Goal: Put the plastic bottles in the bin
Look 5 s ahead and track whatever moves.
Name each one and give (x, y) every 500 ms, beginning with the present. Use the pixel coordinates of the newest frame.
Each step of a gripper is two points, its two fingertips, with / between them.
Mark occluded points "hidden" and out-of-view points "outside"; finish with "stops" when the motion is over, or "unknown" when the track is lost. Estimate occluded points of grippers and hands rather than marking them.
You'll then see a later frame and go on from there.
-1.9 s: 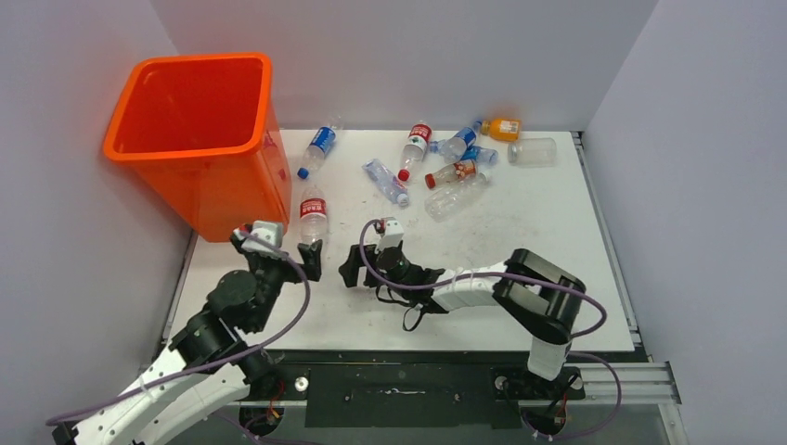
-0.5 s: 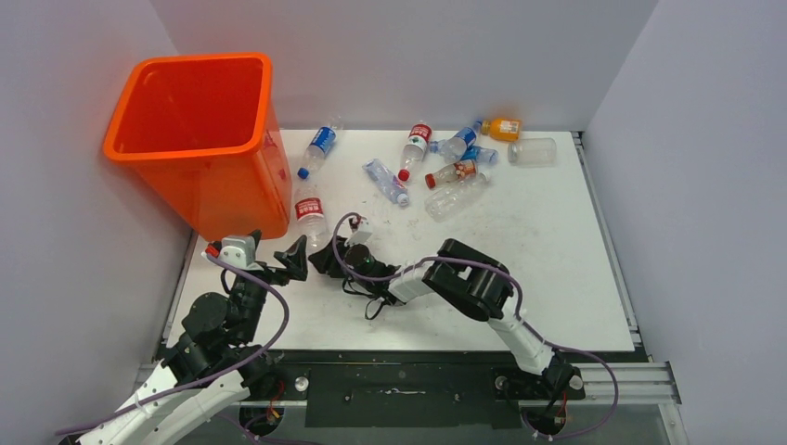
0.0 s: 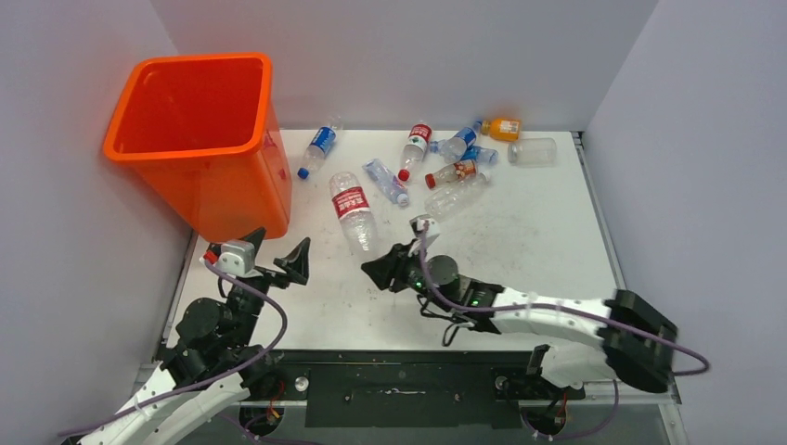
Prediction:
large water bottle with red cap and red label: (353, 214) (405, 231) (404, 253) (388, 275) (377, 272) (366, 260) (365, 255) (374, 258) (385, 253) (402, 258) (400, 266)
robot's left gripper: (266, 227)/(309, 237) (342, 230)/(369, 270) (377, 244)/(383, 282) (397, 257)/(392, 288) (396, 264)/(396, 277) (382, 256)/(394, 274) (390, 250)/(396, 256) (396, 255)/(400, 261) (372, 243)/(381, 262) (370, 206)/(390, 226) (389, 216)/(406, 230)
robot's right gripper: (365, 264)/(374, 261) (436, 288)/(446, 284) (431, 309)/(441, 302) (422, 321)/(431, 313) (414, 325)/(427, 310) (447, 287)/(463, 258) (401, 307)/(415, 275) (375, 309)/(388, 279) (380, 309)/(390, 287) (395, 312)/(405, 288) (392, 319)/(403, 295)

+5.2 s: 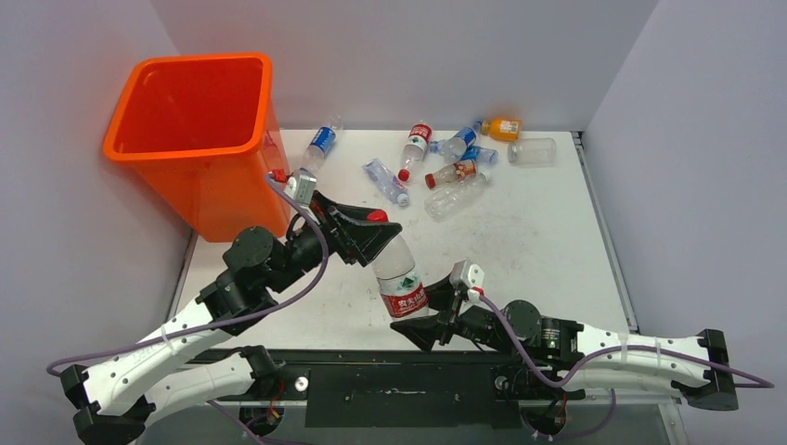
large water bottle with red cap and red label: (397, 269) (365, 249) (312, 216) (245, 131) (243, 79) hidden hidden hidden hidden hidden hidden
robot's left gripper: (383, 211)/(399, 223) (391, 215)/(396, 220) (322, 180)/(332, 187) (176, 86)/(198, 86) (189, 3)/outside (179, 17)/(195, 9) (249, 36)/(307, 25) (327, 182)/(367, 209) (315, 223)/(352, 246) (294, 219)/(335, 235) (293, 218)/(334, 234)
robot's right gripper: (392, 321)/(402, 296) (387, 326)/(403, 292) (377, 319)/(394, 285) (386, 304)/(408, 278) (390, 303)/(415, 279) (391, 312)/(417, 287) (400, 289)/(431, 269) (435, 223)/(469, 225) (453, 210)/(479, 225) (445, 190)/(467, 210) (446, 193)/(460, 207)

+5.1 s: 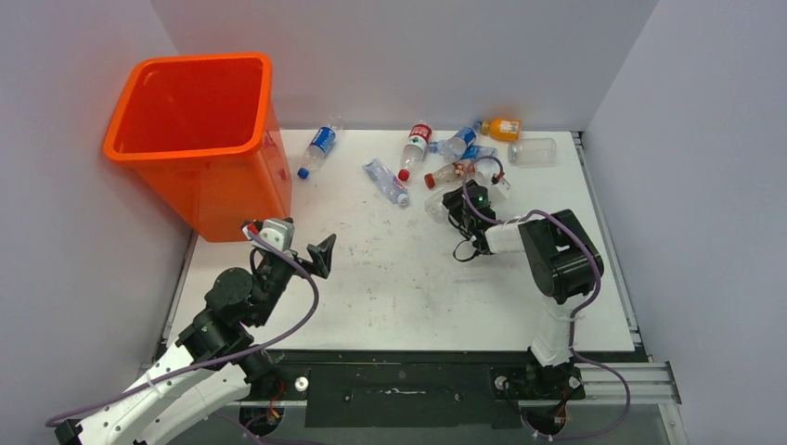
clear unlabeled bottle with blue-white cap: (456, 197) (455, 203) (395, 259) (393, 287) (392, 304) (390, 304) (388, 305) (385, 305) (369, 274) (305, 170) (251, 95)
robot's left gripper: (293, 218)/(334, 234) (294, 219)/(336, 235) (313, 223)/(350, 244) (367, 244)/(387, 277) (387, 252)/(392, 271) (390, 258)/(392, 267) (389, 268)/(390, 280) (394, 272)/(394, 284) (381, 248)/(385, 260) (269, 120)/(287, 126) (221, 25)/(241, 22)
robot's right gripper: (448, 197)/(457, 206) (447, 210)/(456, 216) (397, 278)/(407, 269) (402, 318)/(411, 303) (398, 320)/(408, 305) (391, 323)/(414, 293) (385, 323)/(409, 289) (376, 319)/(385, 305) (372, 325)/(393, 291) (403, 306)/(421, 281) (384, 326)/(407, 303)

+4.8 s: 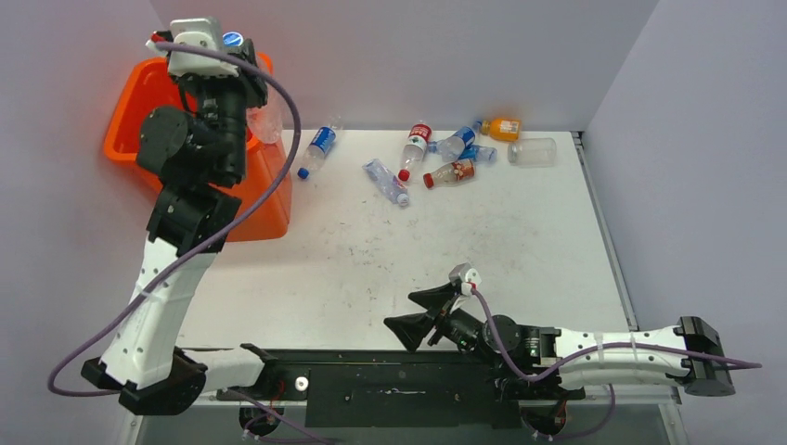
robot's left gripper: (225, 41)/(246, 40) (180, 12)/(200, 5) (186, 42)/(202, 35) (190, 50)/(241, 32) (289, 119)/(340, 144) (340, 242)/(369, 269) (324, 229)/(359, 252) (327, 231)/(362, 256) stops
robot's right gripper: (385, 318)/(408, 294) (392, 336)/(413, 314) (404, 334)/(424, 313) (404, 334)/(426, 313) (410, 283)/(443, 270) (464, 190)/(493, 206) (473, 155)/(492, 178) (513, 159)/(523, 186) (524, 147)/(526, 174) (530, 139)/(529, 161) (533, 144)/(532, 161)

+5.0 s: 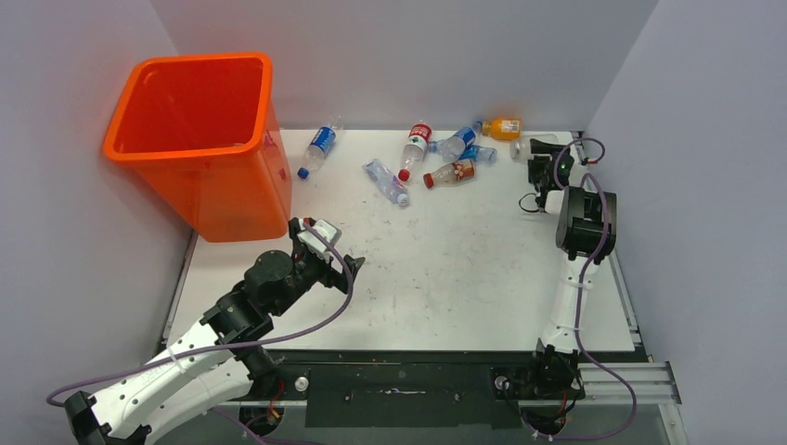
clear jar with silver lid: (535, 148) (534, 161) (493, 147) (435, 210) (429, 227) (424, 243) (420, 246) (422, 244) (416, 248) (417, 278) (408, 309)
robot's left gripper: (329, 233)/(364, 257) (325, 231)/(360, 255) (316, 229)/(352, 252) (349, 245)/(370, 271) (393, 283)/(410, 324) (385, 261)/(415, 295) (386, 252)/(416, 279) (394, 259)/(410, 274) (386, 262)/(401, 278) (387, 268)/(395, 292) (374, 319)/(366, 344)
robot's right gripper: (533, 144)/(531, 161) (533, 156)/(533, 173) (488, 151)/(494, 164) (433, 221)/(437, 219) (416, 257)/(423, 252) (422, 257)/(428, 252) (418, 260)/(423, 254) (419, 258)/(424, 253) (417, 261)/(431, 253) (458, 246)/(486, 230) (415, 313)/(431, 273)

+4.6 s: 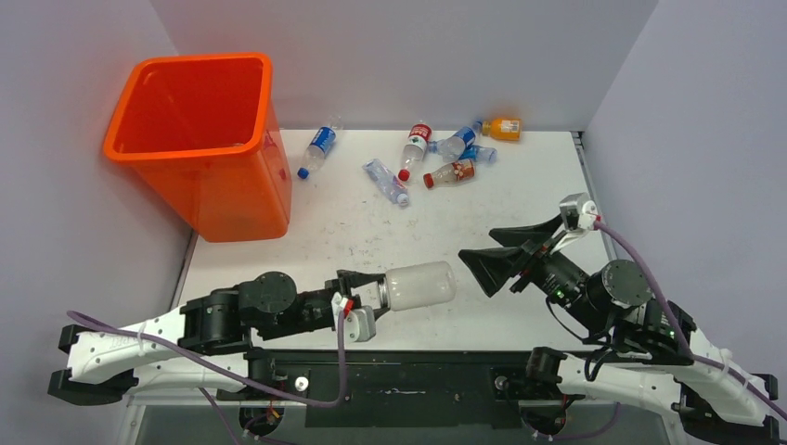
clear jar with silver lid: (417, 286) (405, 318) (394, 342) (386, 336) (392, 320) (410, 292) (419, 277) (419, 275) (416, 278) stops
robot's left gripper: (386, 280)/(389, 304) (376, 324)/(367, 348) (374, 324)/(362, 346) (374, 322)/(363, 344) (374, 315)/(364, 340) (351, 255)/(372, 307) (396, 246)/(416, 283) (411, 247)/(428, 283) (411, 246)/(426, 281) (414, 251)/(426, 277) (418, 253)/(427, 274)
robot's right gripper: (458, 251)/(487, 230) (409, 327)/(419, 285) (400, 350)/(403, 308) (391, 355)/(392, 315) (387, 350)/(388, 323) (404, 310)/(414, 278) (401, 298)/(412, 268) (400, 300)/(410, 271) (396, 303)/(406, 274) stops

